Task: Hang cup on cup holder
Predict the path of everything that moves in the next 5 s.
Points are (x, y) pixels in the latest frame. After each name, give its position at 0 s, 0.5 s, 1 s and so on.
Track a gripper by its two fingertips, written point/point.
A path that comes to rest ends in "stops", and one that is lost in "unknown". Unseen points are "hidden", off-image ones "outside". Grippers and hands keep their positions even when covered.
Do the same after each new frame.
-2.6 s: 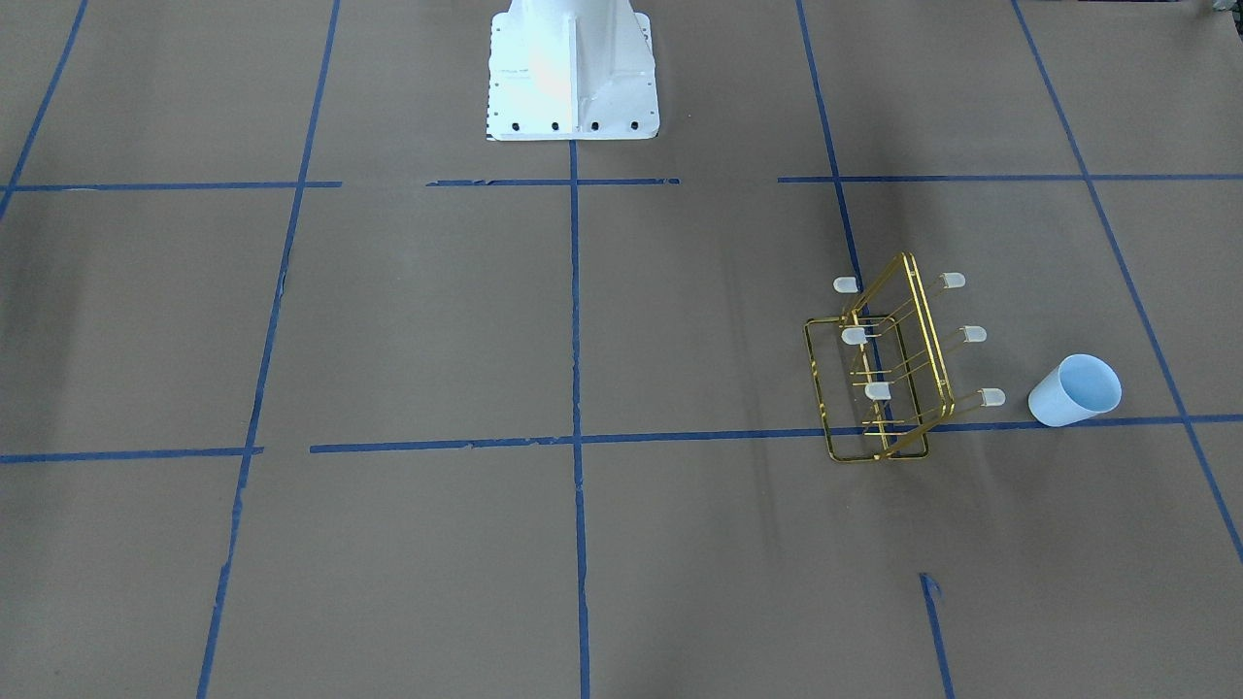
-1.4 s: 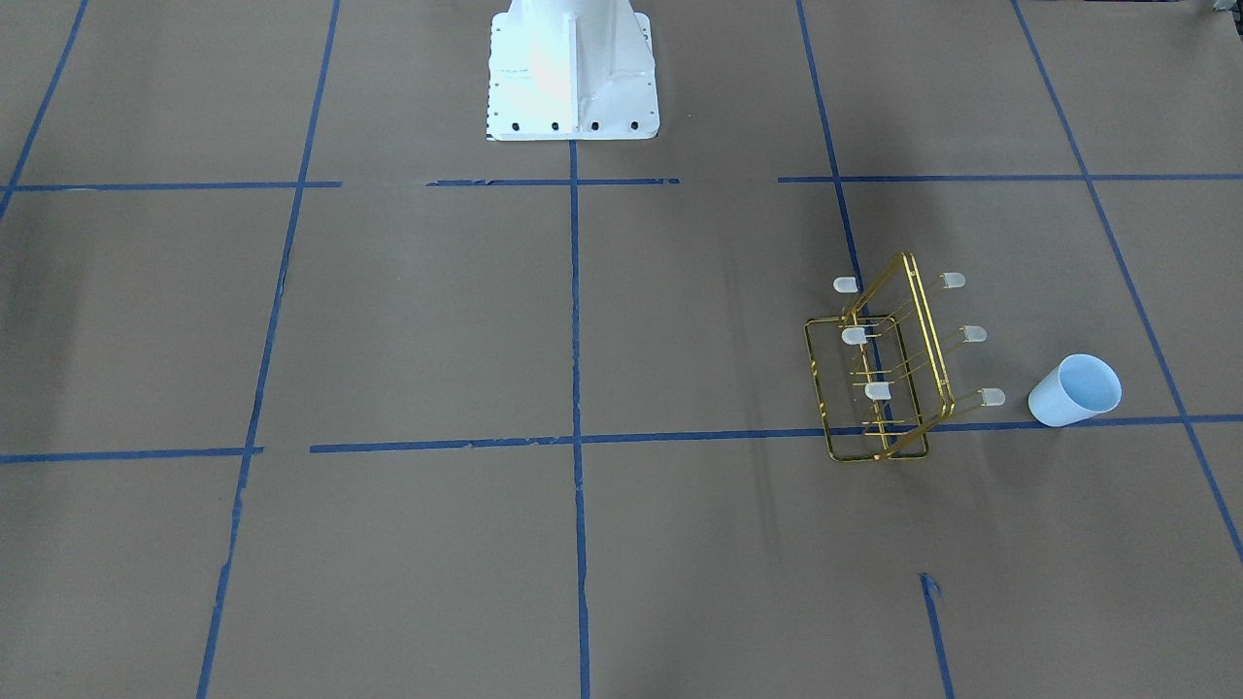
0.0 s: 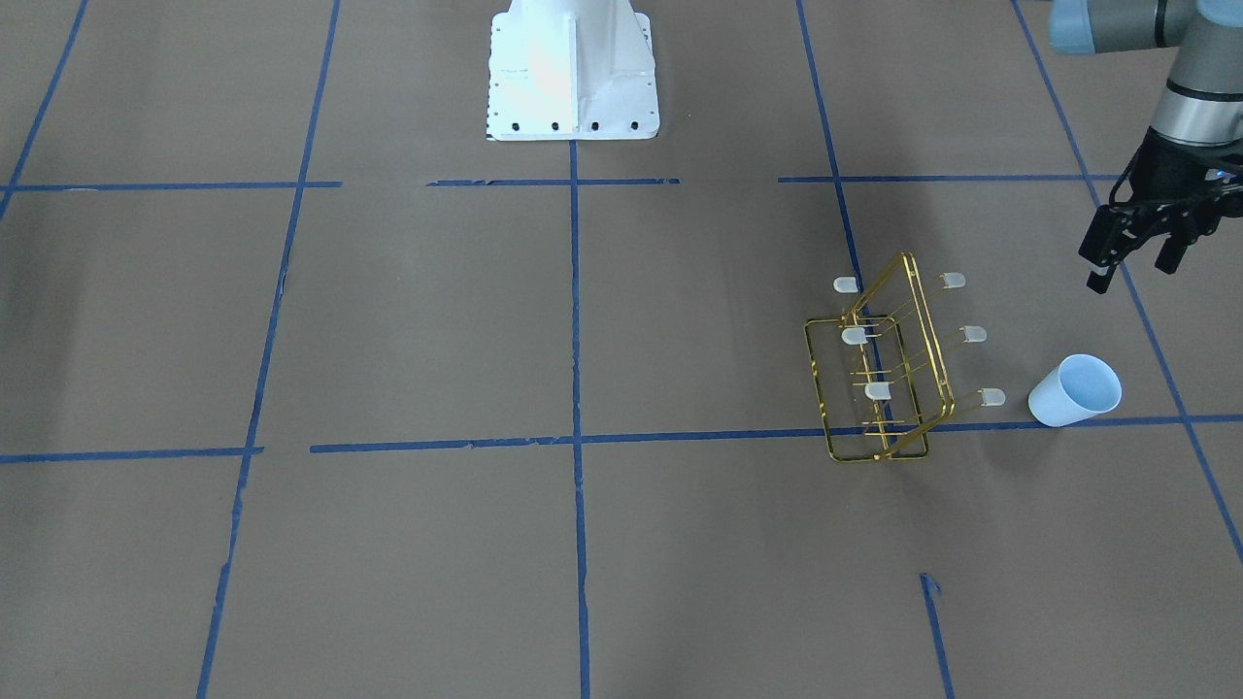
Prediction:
robot's left gripper: (1162, 272)/(1098, 290) (1110, 296)/(1054, 317) (1103, 316)/(1054, 340) (1099, 341)/(1049, 365) (1096, 356)/(1045, 382) (1087, 372)/(1036, 398) (1085, 377)/(1035, 404) (1090, 379)/(1040, 406) (1093, 382)/(1044, 409) (1101, 386)/(1053, 414) (1098, 392)/(1052, 419)

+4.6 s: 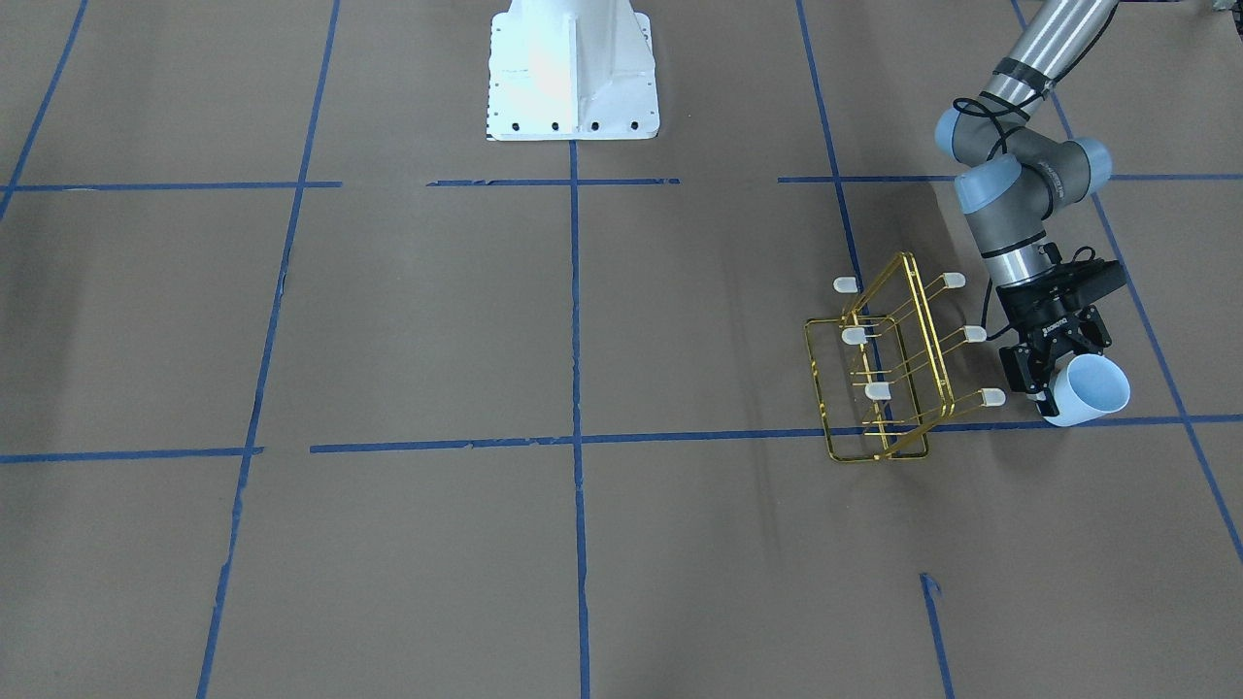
light blue cup: (1084, 390) (1097, 394) (1111, 398) (1130, 395) (1183, 346) (1211, 298) (1205, 256) (1203, 226) (1182, 217) (1147, 223) (1102, 232)
robot's left gripper: (1101, 387)/(1053, 414) (1099, 393)/(1052, 420) (1103, 401)/(1063, 425) (1137, 414)/(1103, 434) (1212, 370)/(1181, 383) (1224, 321)/(1216, 316) (1191, 286)/(1234, 267) (1166, 249)/outside (1147, 236)/(1241, 225) (1123, 235)/(1206, 231) (1077, 246)/(1147, 246)

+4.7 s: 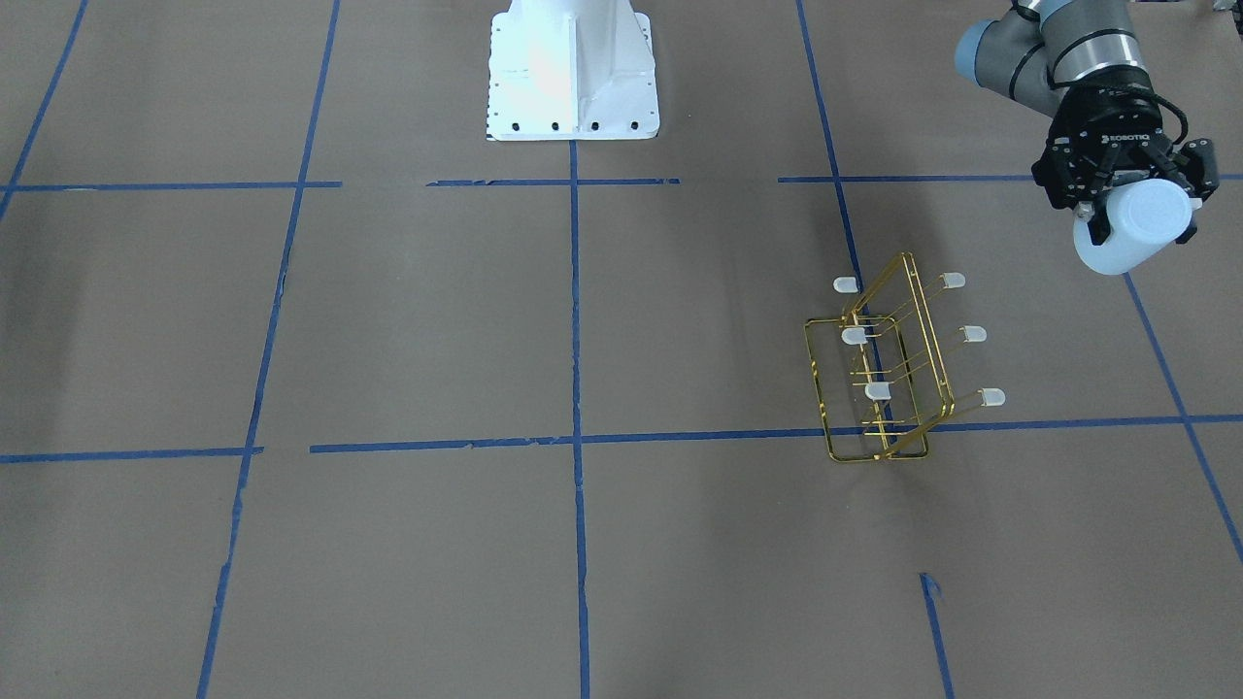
light blue cup: (1132, 225) (1080, 238) (1027, 250) (1013, 259) (999, 268) (982, 277) (952, 287) (933, 294) stops
robot's left gripper: (1107, 240)/(1184, 238) (1056, 246)/(1121, 247) (1012, 262)/(1071, 261) (980, 281)/(1036, 280) (978, 287)/(1032, 287) (974, 289)/(1028, 288) (960, 284)/(1034, 283) (962, 275)/(1043, 269) (964, 243)/(1059, 232) (946, 224)/(1038, 201) (959, 247)/(1040, 220)

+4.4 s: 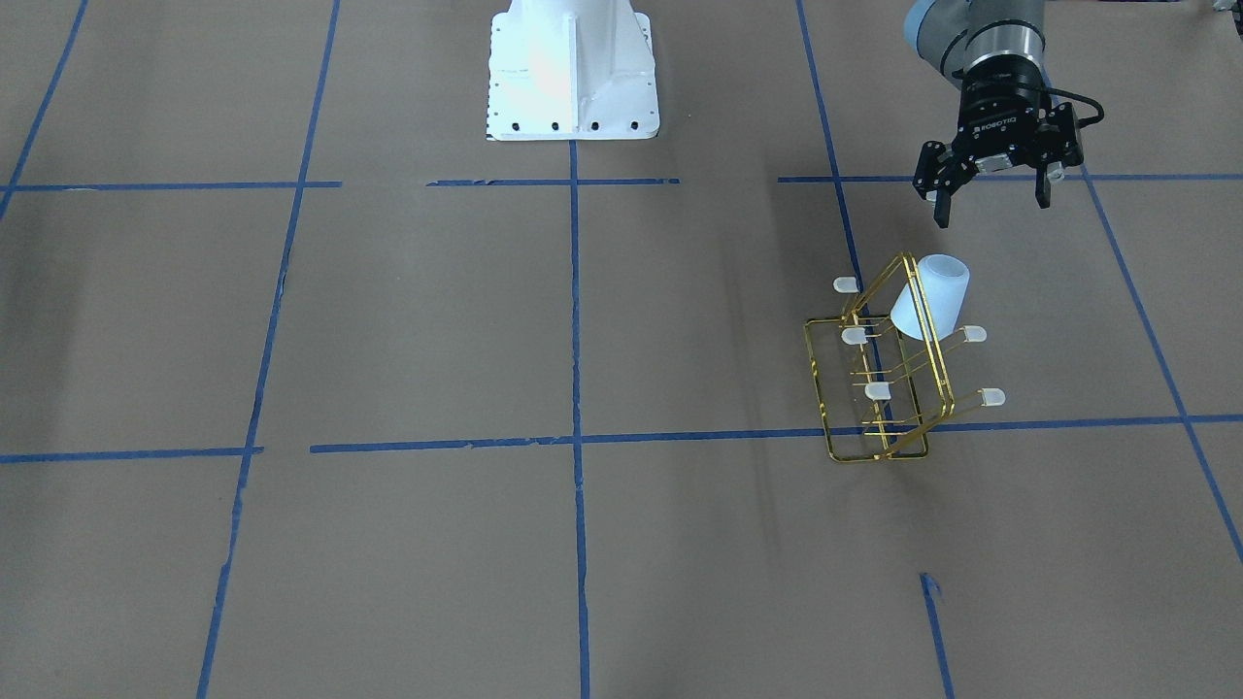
robot's left gripper: (945, 224)/(1038, 204) (956, 241)/(1039, 213) (1011, 289)/(1075, 273) (1140, 297)/(1166, 298) outside outside outside outside outside outside outside

